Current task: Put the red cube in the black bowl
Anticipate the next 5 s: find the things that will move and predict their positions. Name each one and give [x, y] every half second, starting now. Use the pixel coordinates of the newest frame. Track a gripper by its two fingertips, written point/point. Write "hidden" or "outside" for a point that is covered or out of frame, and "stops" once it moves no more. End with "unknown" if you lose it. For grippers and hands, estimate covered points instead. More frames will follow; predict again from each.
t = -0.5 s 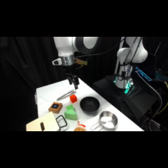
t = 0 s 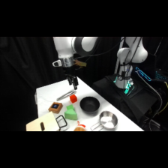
red cube: [73, 99] [73, 99] [73, 99] [73, 99] [73, 99] [73, 99] [73, 99] [73, 99] [74, 98] [74, 94] [76, 91]
gripper: [71, 84]/[76, 89] [69, 83]/[73, 88] [68, 86]/[72, 91] [69, 90]/[72, 95] [70, 93]/[74, 98] [71, 95]/[75, 100] [72, 96]/[76, 101] [73, 98]/[75, 101] [73, 97]/[75, 100] [74, 93]/[76, 95] [75, 90]/[78, 92]

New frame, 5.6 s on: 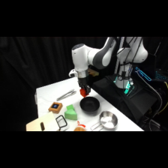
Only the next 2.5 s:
red cube: [84, 93] [92, 96] [93, 100] [92, 105] [91, 106] [91, 106]
gripper: [84, 92]/[87, 94] [92, 94]/[96, 97] [93, 98]/[97, 101] [91, 102]/[95, 105] [88, 99]/[94, 105] [88, 96]/[95, 102]

